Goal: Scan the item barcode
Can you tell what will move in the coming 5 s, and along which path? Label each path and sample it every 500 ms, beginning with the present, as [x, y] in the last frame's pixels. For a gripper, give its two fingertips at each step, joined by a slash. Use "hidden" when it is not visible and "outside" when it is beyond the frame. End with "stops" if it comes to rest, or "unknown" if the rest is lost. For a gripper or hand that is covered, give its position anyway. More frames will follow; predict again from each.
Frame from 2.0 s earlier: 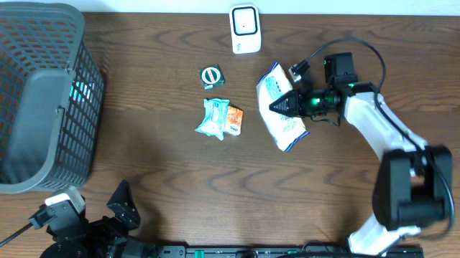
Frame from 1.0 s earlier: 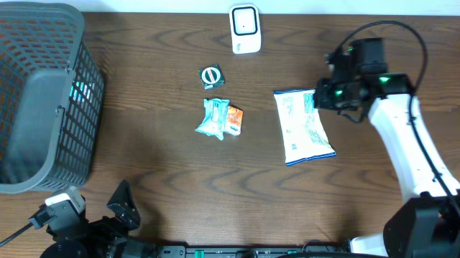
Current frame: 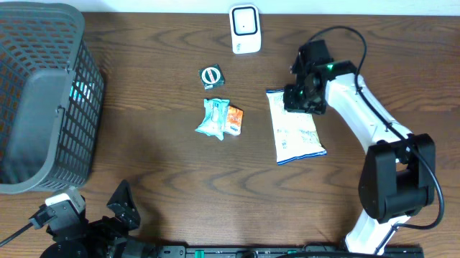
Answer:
white snack bag: [295, 125] [295, 125] [295, 125] [291, 126] [283, 127] [266, 123] [270, 125] [267, 127] [274, 114] [292, 91] [291, 95]
robot's right gripper: [286, 106]/[295, 107] [301, 106]/[333, 108] [302, 109]/[334, 110] [285, 116]/[312, 115] [290, 125]/[292, 125] [278, 107]/[278, 107] [270, 115]/[295, 119] [256, 113]/[271, 113] [266, 107]/[266, 107] [293, 79]/[293, 79] [287, 81]/[287, 81]

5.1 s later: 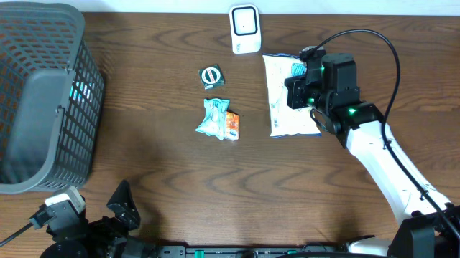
white snack bag: [291, 95] [305, 101] [295, 109] [287, 126] [285, 136] [282, 128] [273, 97] [253, 26] [244, 7] [259, 7] [331, 30]
robot's right gripper: [287, 81]/[287, 81] [301, 88]/[301, 88] [313, 100]/[313, 100] [265, 119]/[287, 107] [279, 116]/[309, 110] [278, 134]/[292, 132] [274, 94]/[274, 94] outside outside outside [368, 2]/[369, 2]

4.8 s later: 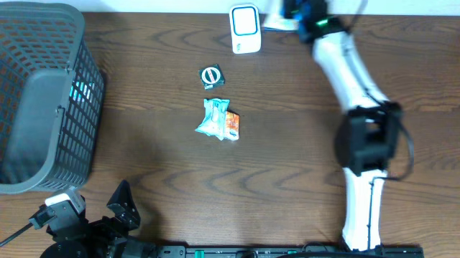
white snack bag: [283, 11] [402, 59] [441, 67] stops
small orange packet: [230, 125] [230, 125] [230, 125] [230, 125] [230, 125] [230, 125] [230, 125] [230, 125] [237, 127] [252, 130] [256, 131]
robot's right gripper: outside [416, 35]/[446, 38] [371, 34]/[398, 44] [269, 80]/[296, 82] [227, 108]/[256, 98] [225, 110]/[255, 103] [228, 119]/[258, 113] [228, 120]/[246, 117] [227, 125]/[239, 123] [249, 130]/[260, 128] [254, 129]/[254, 129]

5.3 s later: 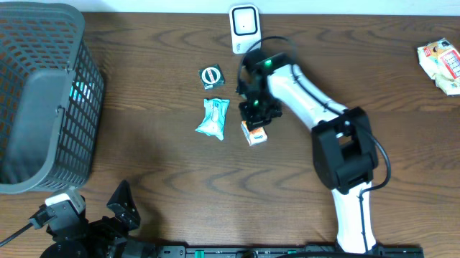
small orange packet: [254, 132] [254, 132] [254, 133] [254, 133] [254, 133] [254, 133] [254, 133] hidden [248, 125] [257, 129] [267, 132]
robot's right gripper: [250, 129]/[250, 129] [250, 131]/[260, 130] [237, 138]/[251, 132] [234, 138]/[259, 127] [234, 135]/[260, 123] [243, 132]/[266, 121] [241, 137]/[255, 128] [254, 134]/[255, 133] [241, 123]/[242, 123] [264, 133]/[271, 135] [282, 127]/[296, 129]

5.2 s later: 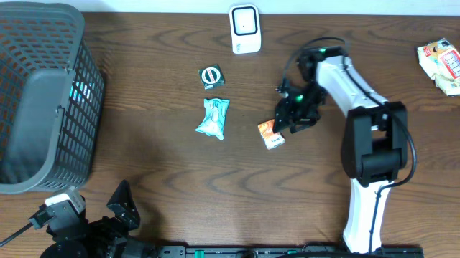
small orange packet: [271, 134] [271, 135] [271, 135] [271, 135] [271, 135] [271, 135] [269, 136] [263, 136] [260, 135] [259, 128] [260, 125]
robot's right gripper: [274, 132]/[290, 131] [269, 132]/[290, 128] [268, 130]/[290, 127] [267, 128]/[291, 123] [269, 126]/[291, 121] [265, 134]/[282, 132] [271, 137]/[272, 137] [265, 137]/[265, 137] [263, 136]/[263, 136] [262, 129]/[262, 129] [263, 126]/[263, 126]

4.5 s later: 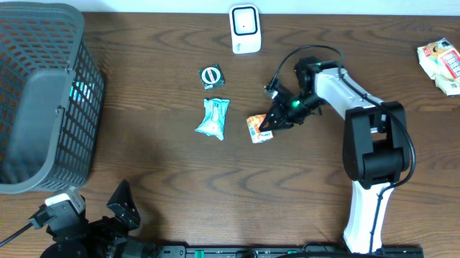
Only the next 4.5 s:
small orange packet: [259, 128] [260, 125] [260, 122] [258, 100] [255, 78] [249, 28] [269, 3] hidden hidden hidden
robot's right gripper: [262, 129]/[262, 129] [263, 126]/[263, 126] [262, 122]/[262, 122] [262, 110]/[262, 110] [258, 83]/[258, 83] [251, 29]/[251, 29] outside outside [247, 10]/[247, 10] [306, 9]/[306, 9]

